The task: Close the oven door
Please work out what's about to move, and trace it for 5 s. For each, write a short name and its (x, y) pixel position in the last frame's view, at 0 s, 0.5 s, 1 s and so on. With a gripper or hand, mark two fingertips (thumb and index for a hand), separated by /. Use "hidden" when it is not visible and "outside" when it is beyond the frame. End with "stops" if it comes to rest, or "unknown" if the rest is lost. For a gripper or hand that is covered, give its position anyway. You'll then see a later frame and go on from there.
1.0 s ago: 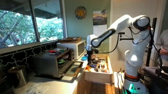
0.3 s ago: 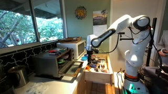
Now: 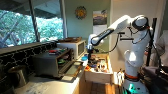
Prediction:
toaster oven glass door: (71, 69) (71, 69) (71, 69) (71, 69) (71, 69) (71, 69) (71, 69) (71, 69) (71, 67) (69, 65) (68, 63)
human hand: (146, 52)/(144, 54) (146, 54)/(144, 56) (152, 56)/(151, 58) (149, 51)/(148, 53) (148, 49)/(146, 51) (149, 54)/(147, 56) (151, 55)/(150, 57) (152, 53)/(150, 56) (148, 49)/(146, 51) stops
gripper: (89, 61)/(89, 63) (92, 57)/(92, 57) (92, 57)/(91, 57) (89, 57)/(89, 57) (88, 58)/(88, 57) (85, 61)/(85, 60) (83, 62)/(82, 60) (82, 63)/(82, 61) (82, 61)/(82, 58) (79, 57)/(81, 53) (76, 55)/(78, 52)

